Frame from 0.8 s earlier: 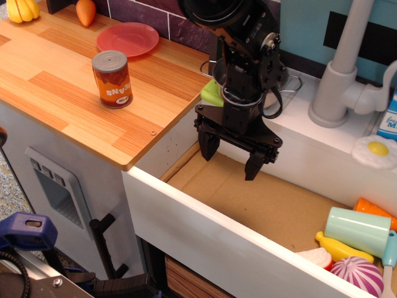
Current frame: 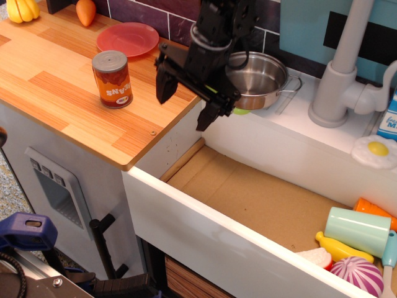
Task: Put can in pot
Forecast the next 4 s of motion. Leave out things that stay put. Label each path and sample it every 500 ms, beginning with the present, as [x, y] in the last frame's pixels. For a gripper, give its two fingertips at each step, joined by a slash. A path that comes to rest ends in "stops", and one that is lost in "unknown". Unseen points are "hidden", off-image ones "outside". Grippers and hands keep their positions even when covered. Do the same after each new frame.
orange beans can: [113, 79] [113, 79] [113, 79] [112, 78] [111, 76] [141, 70] [191, 60] [225, 56] [249, 57]
black robot gripper: [161, 104]/[200, 130] [114, 64]/[145, 93] [86, 47]/[113, 75] [89, 53]/[114, 80] [91, 60]/[116, 85] [124, 57]/[149, 81] [176, 46]/[202, 71] [211, 43]/[236, 69] [233, 43]/[257, 73]

